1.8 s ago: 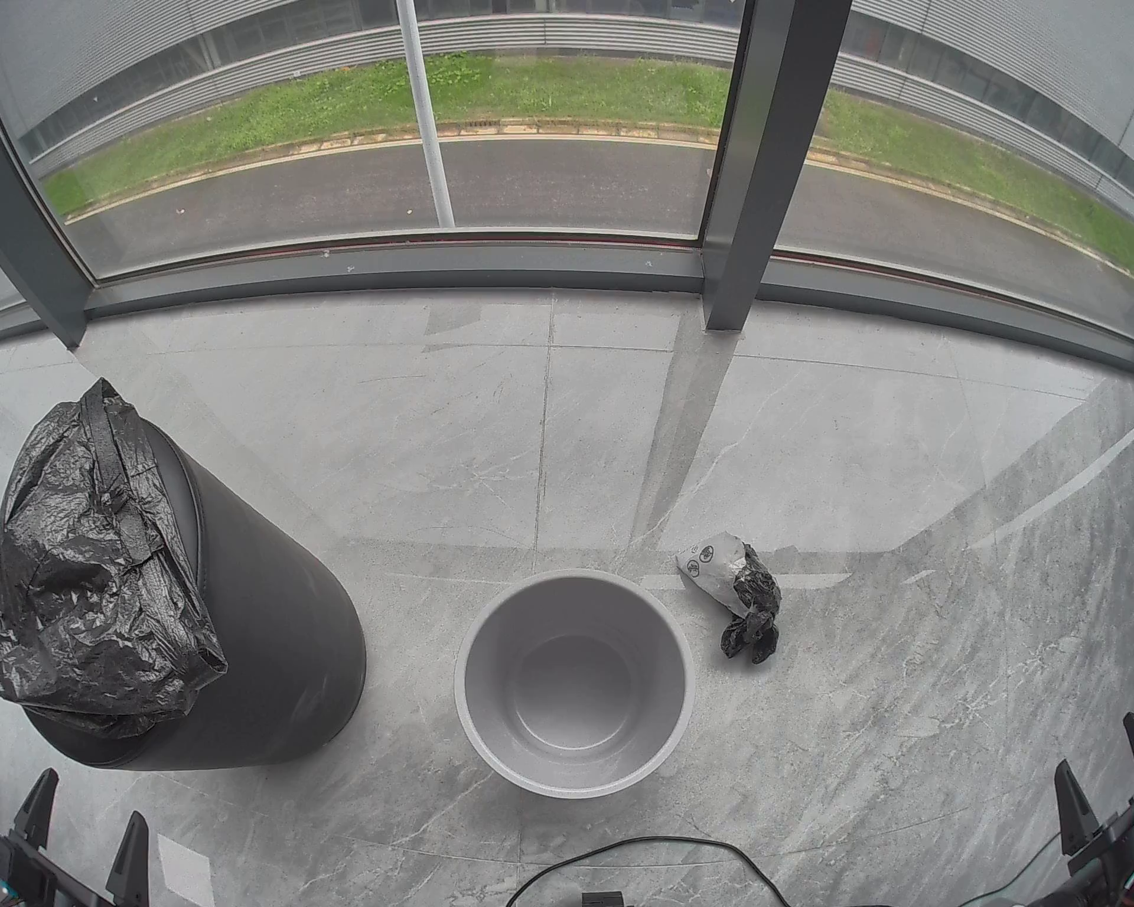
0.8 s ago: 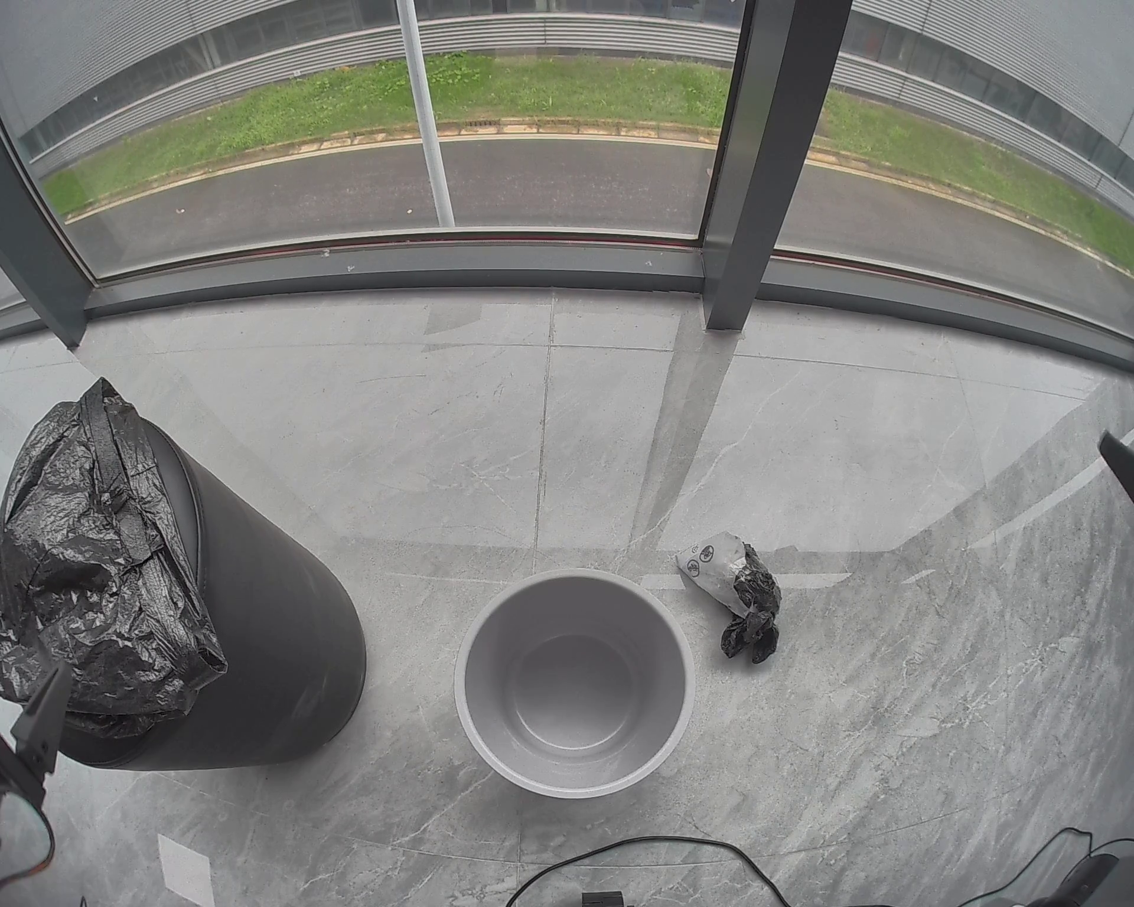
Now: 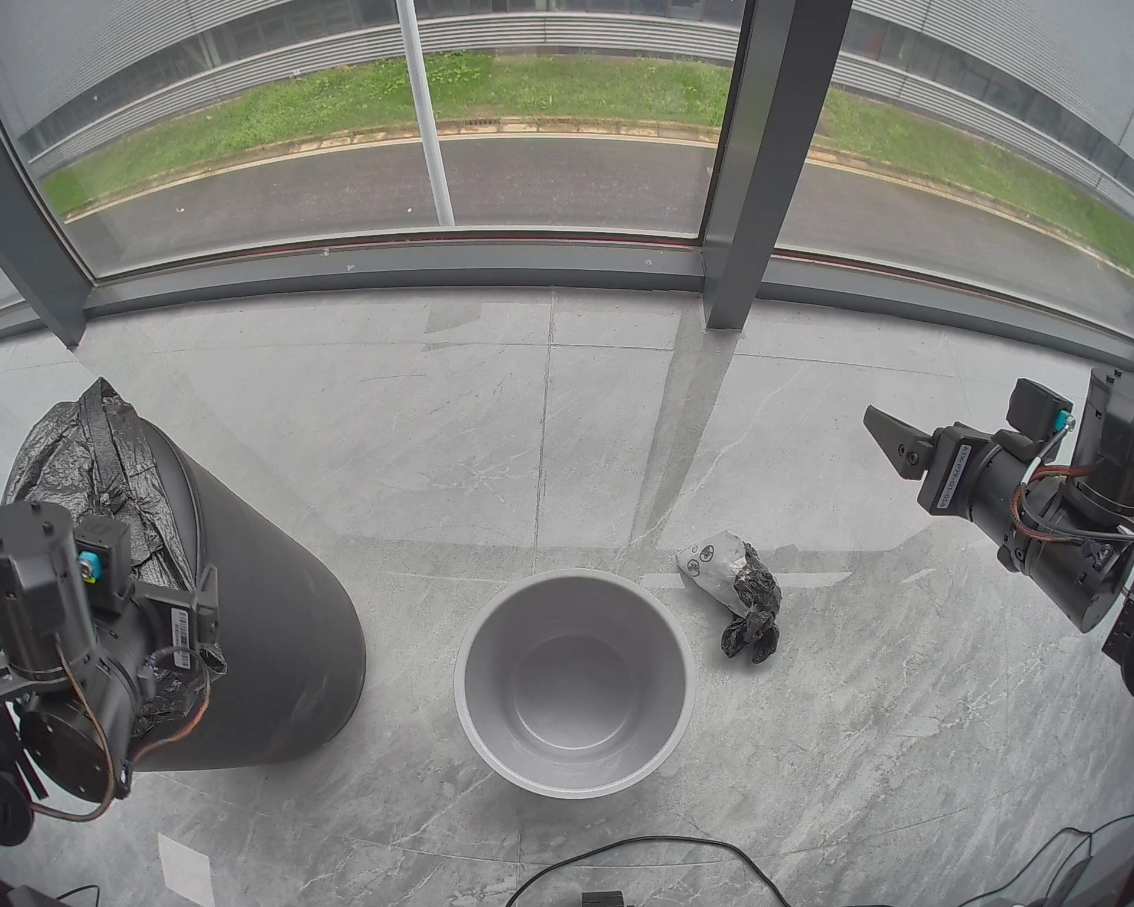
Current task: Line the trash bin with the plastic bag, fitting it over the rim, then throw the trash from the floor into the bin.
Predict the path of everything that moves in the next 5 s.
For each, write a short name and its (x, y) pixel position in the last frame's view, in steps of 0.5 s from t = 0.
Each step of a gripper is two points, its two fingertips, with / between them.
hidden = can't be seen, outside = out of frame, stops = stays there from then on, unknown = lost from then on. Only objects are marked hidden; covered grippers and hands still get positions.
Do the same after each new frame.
black plastic bag: (103, 570) (103, 570) (103, 568) (103, 565) (101, 565) (99, 564) (97, 564) (94, 566) (88, 566) (122, 551) (216, 517)
robot's left gripper: (101, 541)/(211, 569) (89, 587)/(198, 620) (96, 608)/(207, 649) (105, 598)/(216, 639) (81, 599)/(189, 632) (66, 611)/(170, 644) (70, 619)/(172, 656) (90, 637)/(159, 666) (124, 649)/(127, 650) (114, 643)/(117, 645) (140, 524)/(143, 526)

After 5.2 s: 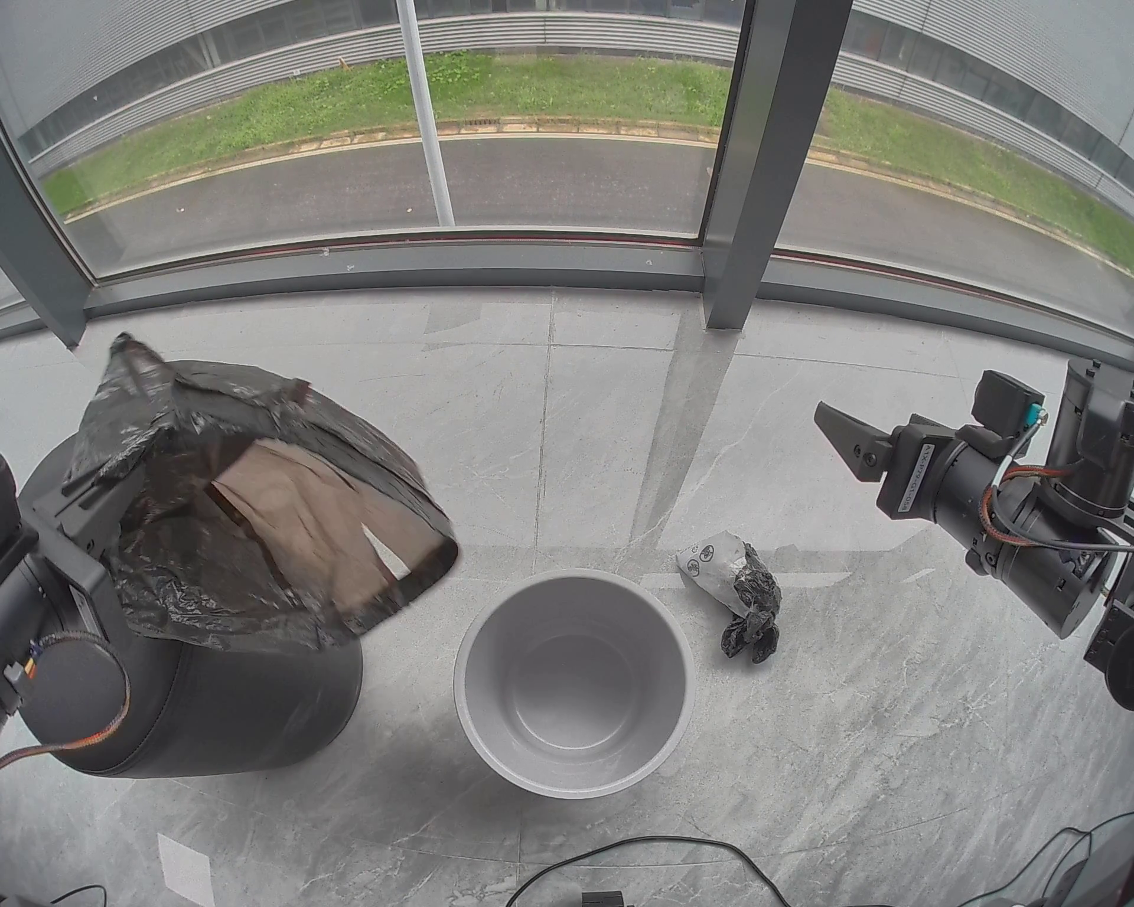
black plastic bag: (253, 503) (320, 482) (353, 477) (378, 475) (357, 452) (354, 472) (351, 481) (347, 485) (433, 521) (518, 556) (599, 624)
robot's left gripper: (135, 458)/(138, 460) (199, 347)/(203, 348) (258, 314)/(262, 315) (265, 303)/(270, 304) (241, 303)/(246, 305) (222, 305)/(226, 307) (214, 320)/(218, 322) (209, 325)/(214, 327) (228, 397)/(231, 399) (326, 529)/(329, 529) (376, 631)/(378, 630)
robot's right gripper: (826, 409)/(914, 421) (712, 517)/(816, 499) (603, 603)/(717, 560) (543, 624)/(653, 581) (520, 613)/(626, 571) (508, 591)/(616, 549) (498, 564)/(611, 524) (553, 540)/(557, 538) (615, 528)/(620, 526) (681, 511)/(685, 511) (790, 524)/(794, 525)

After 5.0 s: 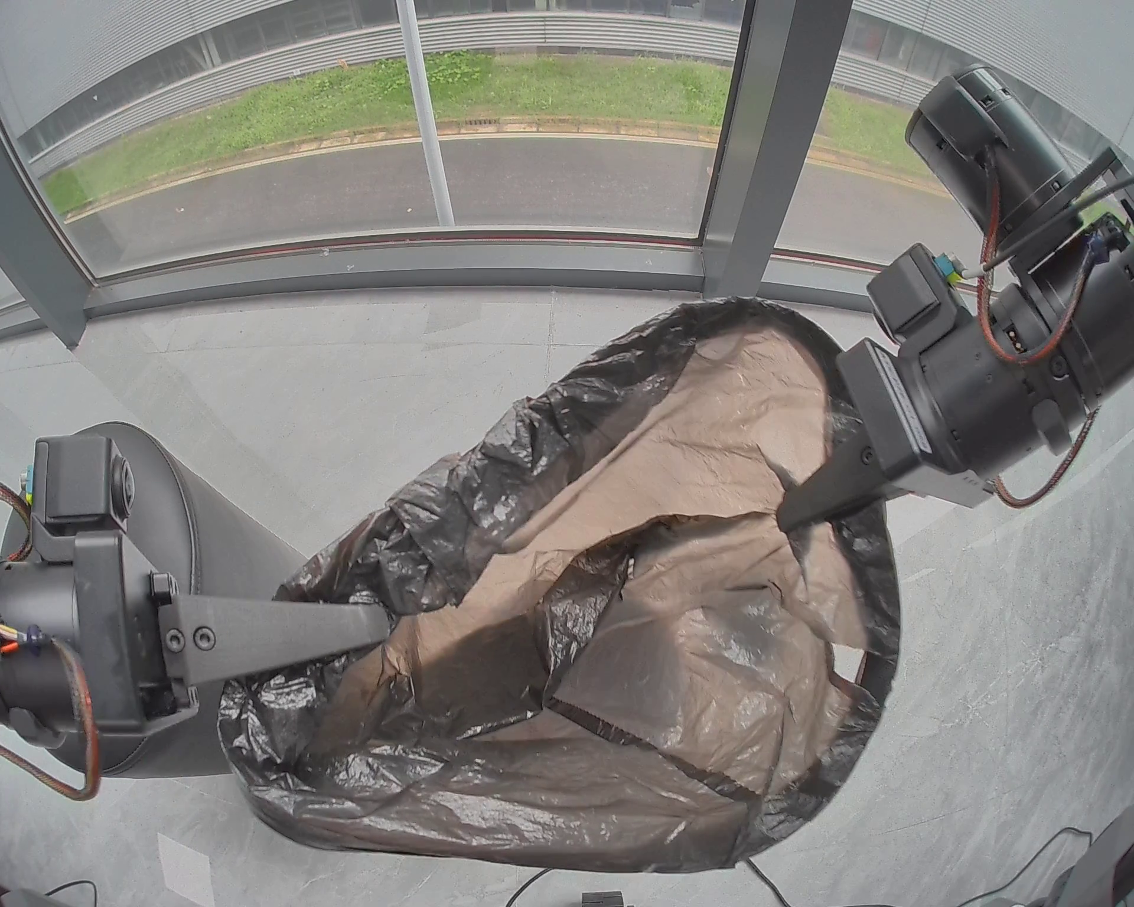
black plastic bag: (599, 624) (631, 686) (667, 694) (687, 694) (670, 698) (631, 673) (581, 682) (580, 674) (575, 658) stops
robot's left gripper: (376, 631)/(378, 630) (384, 749)/(384, 750) (492, 743)/(493, 744) (563, 727)/(565, 727) (548, 730)/(550, 729) (527, 691)/(528, 690) (458, 671)/(460, 670) (471, 658)/(473, 657) (476, 627)/(478, 626) (472, 634)/(474, 633) (468, 635)/(470, 634)
robot's right gripper: (790, 524)/(794, 525) (842, 620)/(846, 619) (844, 607)/(848, 607) (782, 598)/(787, 598) (764, 607)/(768, 606) (697, 592)/(702, 592) (654, 639)/(658, 639) (663, 640)/(667, 640) (662, 621)/(665, 621) (679, 621)/(682, 621) (682, 623)/(686, 623)

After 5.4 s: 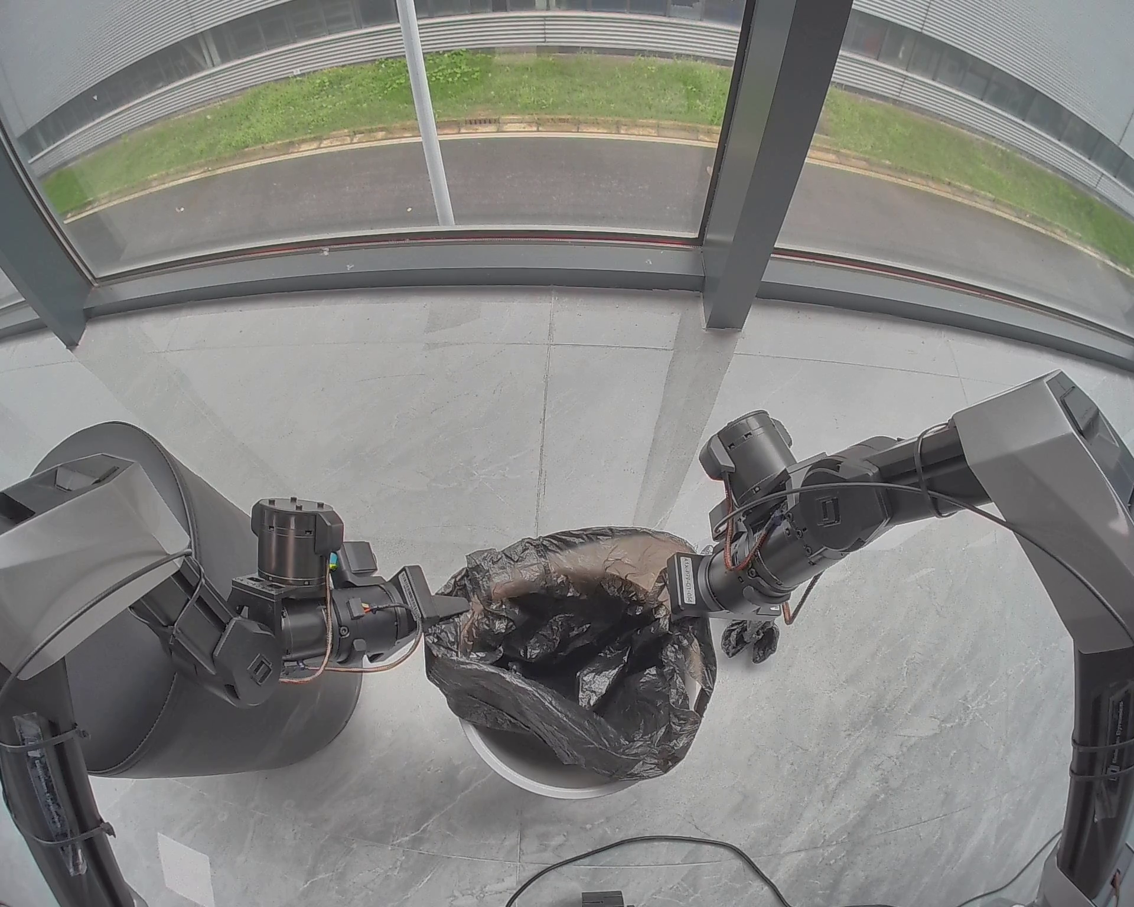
black plastic bag: (576, 648) (574, 652) (573, 669) (572, 681) stops
round gray trash bin: (574, 684) (574, 684) (571, 697) (572, 706) (576, 709) (575, 709) (575, 709) (578, 707) (583, 702) stops
robot's left gripper: (468, 605)/(469, 604) (463, 603)/(465, 602) (459, 649)/(461, 647) (460, 648)/(462, 647) (463, 655)/(464, 654) (467, 659)/(468, 658) (467, 643)/(469, 642) (468, 649)/(470, 648) stops
robot's right gripper: (676, 617)/(680, 617) (677, 620)/(681, 620) (686, 632)/(689, 632) (646, 614)/(728, 621) (627, 615)/(716, 620) (564, 646)/(654, 644) (523, 671)/(615, 661) (520, 679)/(607, 669) (534, 668)/(619, 657) (549, 663)/(633, 651) (563, 679)/(644, 666)

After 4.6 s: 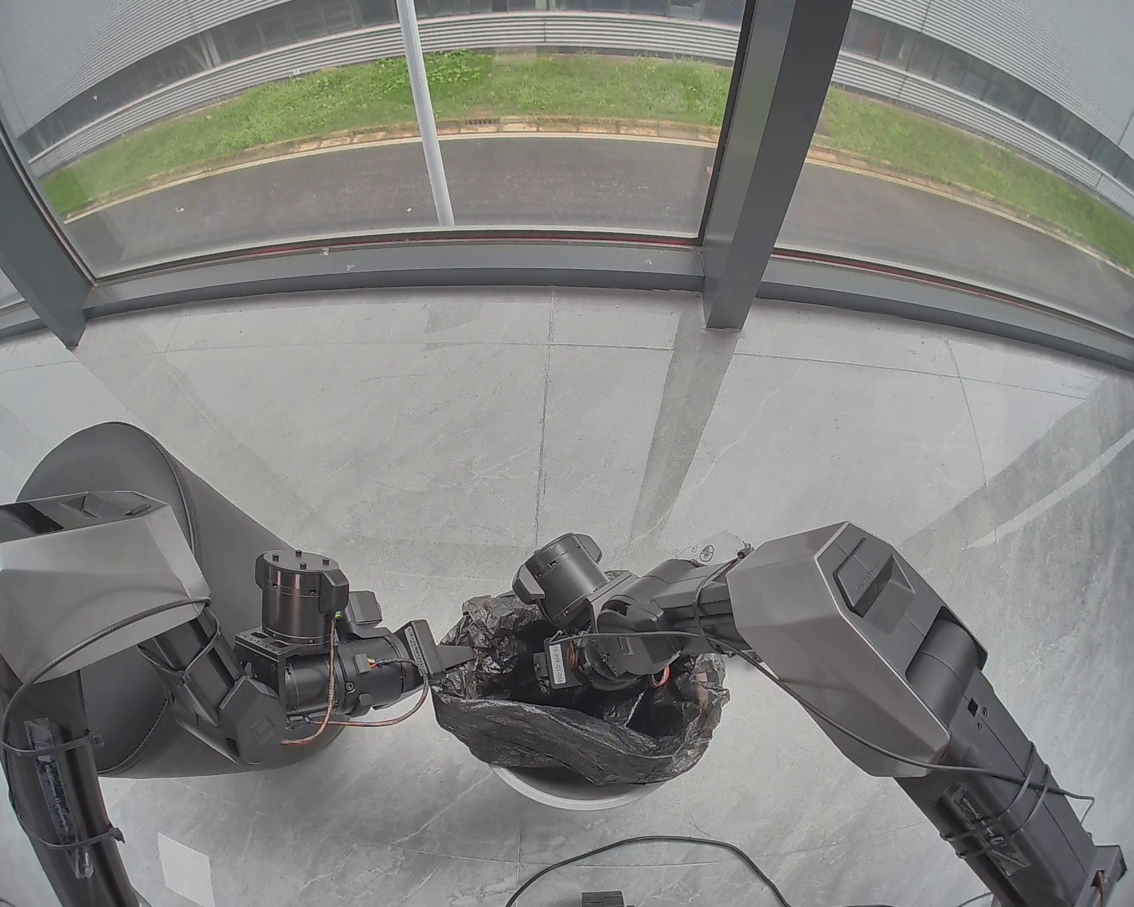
black plastic bag: (581, 678) (582, 681) (586, 676) (592, 670) (601, 680) (611, 702) (620, 725) (630, 718) (648, 708) (671, 695) (682, 696)
round gray trash bin: (590, 694) (591, 697) (598, 691) (609, 683) (622, 689) (634, 712) (647, 735) (661, 729) (681, 718) (706, 704) (716, 704)
robot's left gripper: (472, 654)/(474, 653) (473, 656)/(474, 655) (473, 656)/(475, 655) (477, 652)/(478, 651) (477, 656)/(479, 655) (477, 658)/(478, 657) (486, 665)/(487, 664) (499, 677)/(511, 672) (507, 709)/(572, 698) (521, 725)/(589, 720) (521, 726)/(588, 721)
robot's right gripper: (553, 666)/(636, 654) (563, 680)/(644, 667) (575, 667)/(656, 653) (585, 670)/(664, 652) (635, 731)/(708, 702) (663, 776)/(731, 740) (666, 777)/(735, 742) (667, 777)/(735, 743) (676, 771)/(746, 738) (709, 758)/(784, 722) (713, 750)/(790, 714)

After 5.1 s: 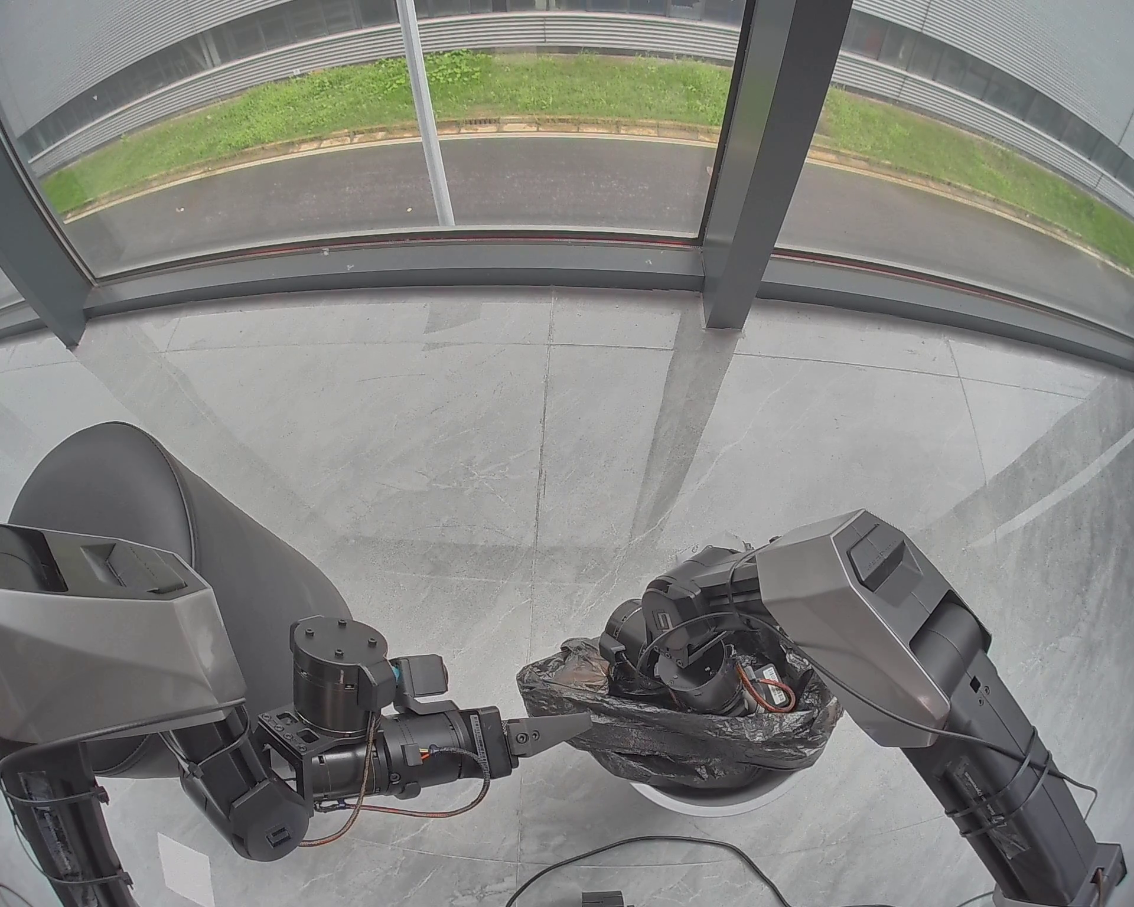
black plastic bag: (684, 696) (711, 707) stops
round gray trash bin: (718, 705) (741, 721) stops
robot's right gripper: (714, 747)/(792, 712) (713, 731)/(794, 698) (711, 706)/(799, 675) (721, 717)/(820, 660) (719, 854)/(818, 708) (571, 833)/(673, 711) (587, 774)/(675, 678) (705, 815)/(778, 720) (703, 819)/(773, 730) (690, 800)/(758, 723) (682, 787)/(750, 714)

